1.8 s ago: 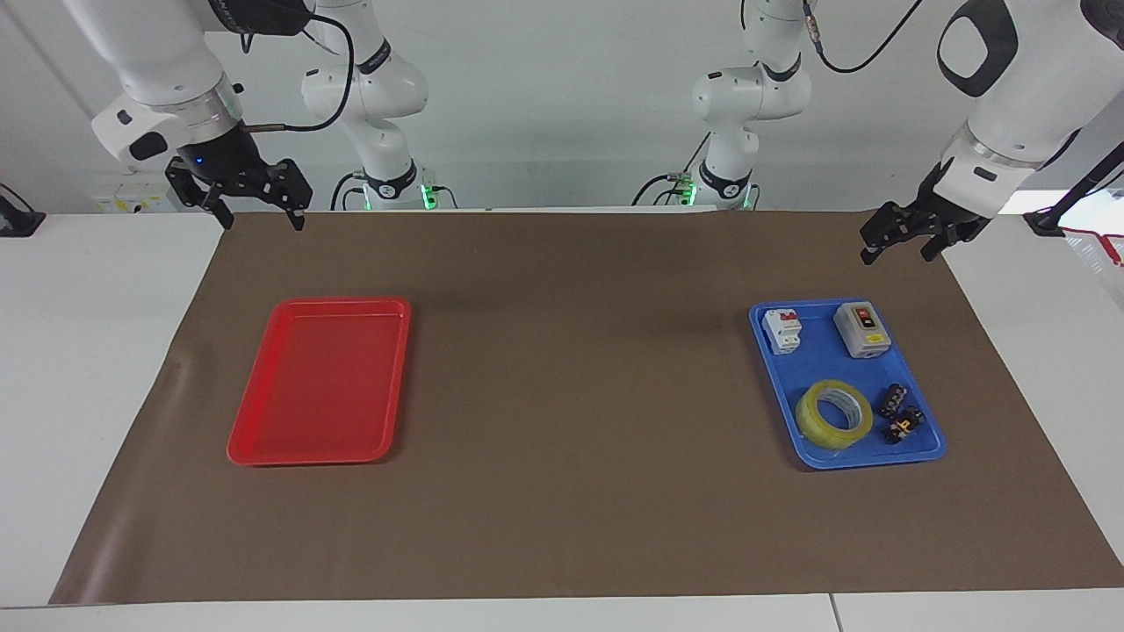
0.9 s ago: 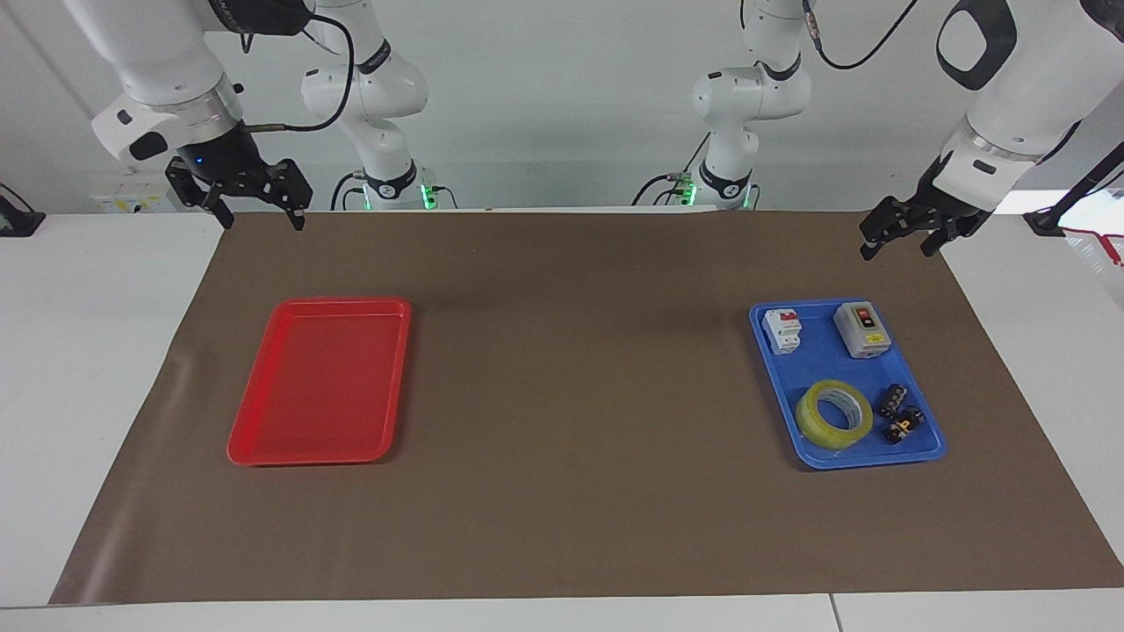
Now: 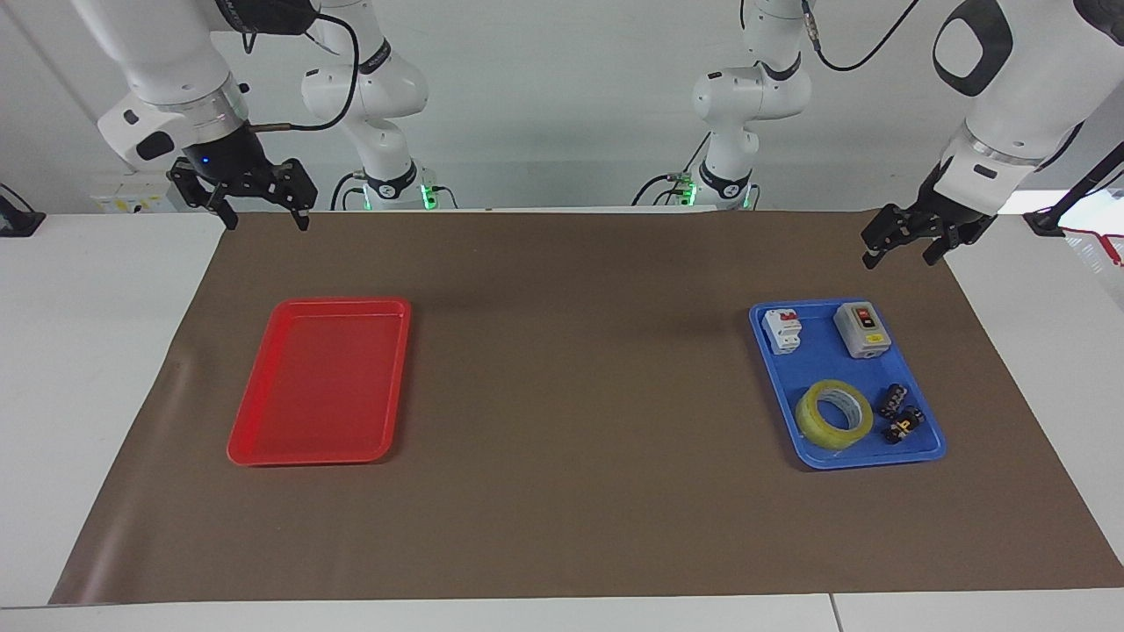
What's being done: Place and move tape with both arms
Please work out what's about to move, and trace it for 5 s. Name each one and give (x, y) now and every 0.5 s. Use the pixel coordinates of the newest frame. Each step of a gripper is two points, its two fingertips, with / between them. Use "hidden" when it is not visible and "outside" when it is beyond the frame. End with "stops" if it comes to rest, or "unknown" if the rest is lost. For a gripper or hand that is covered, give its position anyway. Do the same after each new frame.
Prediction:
yellow tape roll: (834, 414) (834, 414) (834, 414) (834, 414) (834, 414) (837, 411) (833, 389) (781, 361) (671, 360) (610, 364) (585, 370)
robot's left gripper: (873, 264)/(930, 260) (853, 332)/(905, 326) (850, 392)/(897, 385) (850, 405)/(896, 396) (839, 415)/(882, 408) (849, 414)/(862, 412) (869, 382)/(879, 381) (810, 363)/(821, 362) (686, 356)/(696, 354) (620, 361)/(630, 359) (603, 368)/(614, 365)

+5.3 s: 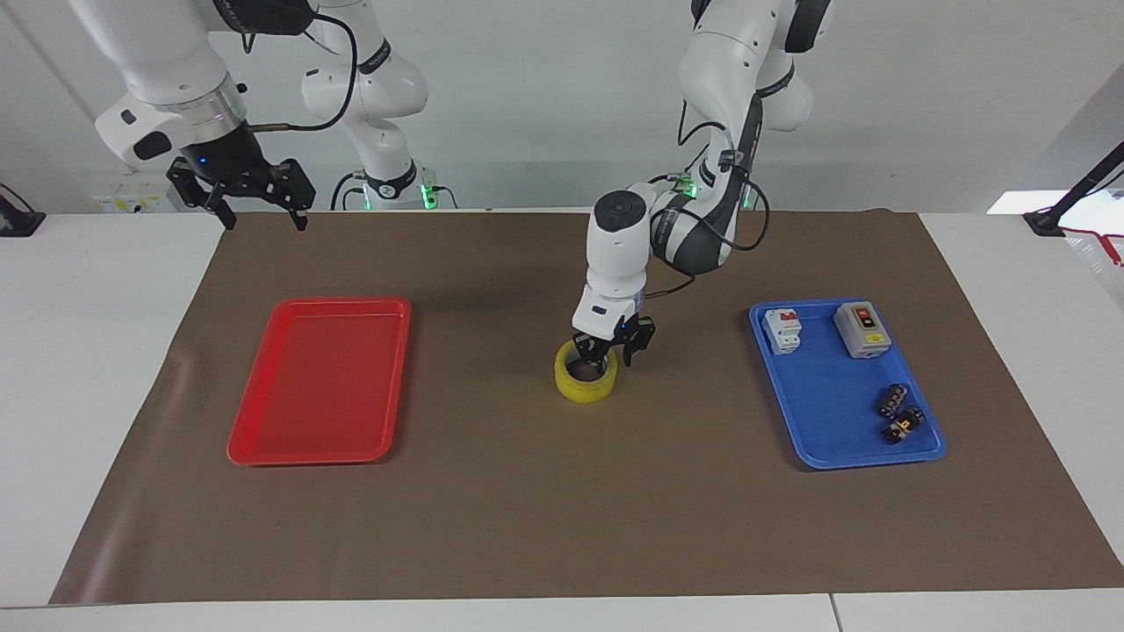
yellow tape roll: (585, 370) (585, 370) (585, 370) (585, 370) (585, 370) (585, 370) (585, 370) (579, 371) (518, 371) (375, 365) (317, 362)
robot's left gripper: (601, 370)/(625, 364) (664, 364)/(713, 351) (758, 347)/(809, 337) (841, 301)/(894, 292) (866, 280)/(919, 272) (867, 280)/(920, 271) (867, 279)/(920, 270) (873, 267)/(927, 259) stops
robot's right gripper: (233, 224)/(300, 225) (240, 228)/(306, 229) (350, 285)/(412, 276) (481, 337)/(536, 328) (537, 377)/(585, 366) (542, 382)/(587, 369) (542, 387)/(584, 374) (556, 383)/(568, 379) (492, 389)/(505, 386) (329, 379)/(343, 375) (285, 375)/(298, 371)

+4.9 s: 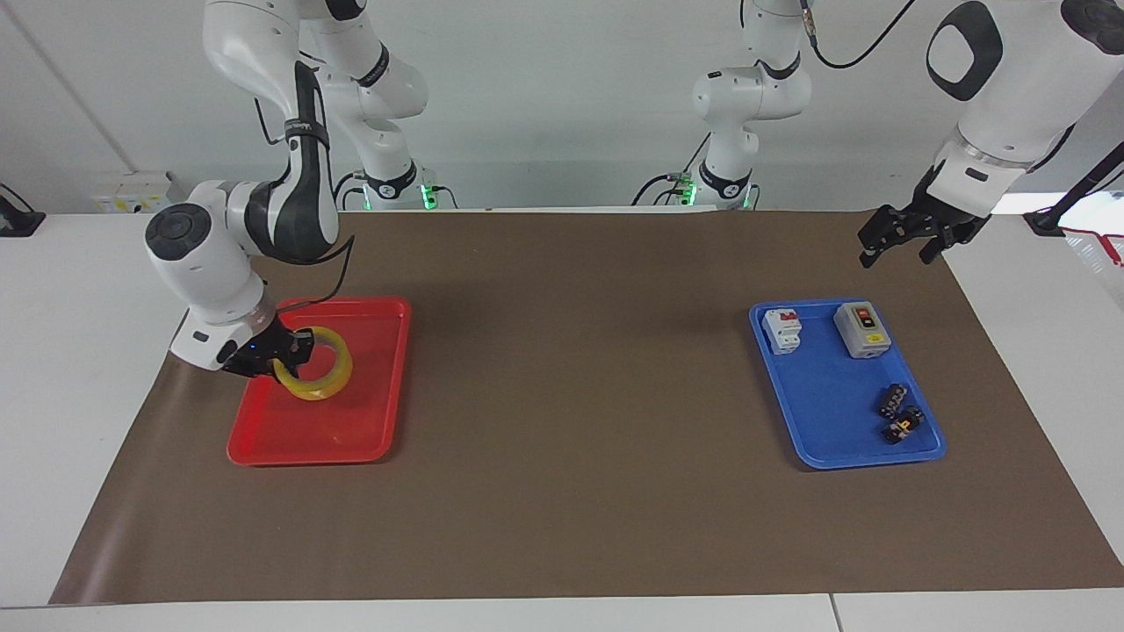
robot's right gripper: (281, 379)/(294, 375) (298, 376)/(310, 372) (303, 377)/(316, 374) (286, 378)/(326, 368) (279, 337)/(338, 337) (230, 237)/(294, 243) (231, 221)/(295, 227) (231, 205)/(296, 212) (237, 210)/(303, 216) stops

